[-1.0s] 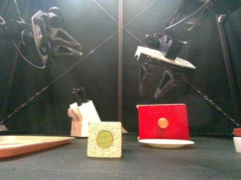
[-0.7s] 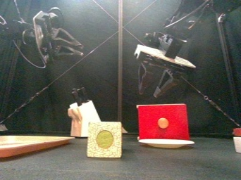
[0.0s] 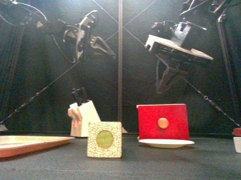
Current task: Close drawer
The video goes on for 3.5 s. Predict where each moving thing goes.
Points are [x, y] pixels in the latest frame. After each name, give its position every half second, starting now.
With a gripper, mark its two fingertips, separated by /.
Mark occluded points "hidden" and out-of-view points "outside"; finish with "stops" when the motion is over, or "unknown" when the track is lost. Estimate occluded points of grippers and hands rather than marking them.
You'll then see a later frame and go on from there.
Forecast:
left gripper: [114, 56]/[114, 58] [141, 85]/[139, 88] [145, 103]/[143, 104] [145, 103]/[143, 104] [143, 104]/[141, 105] stops
right gripper: [158, 92]/[160, 93] [167, 100]/[170, 101] [168, 105]/[170, 106] [162, 117]/[165, 117] [161, 119]/[164, 120] [157, 116]/[159, 116] stops

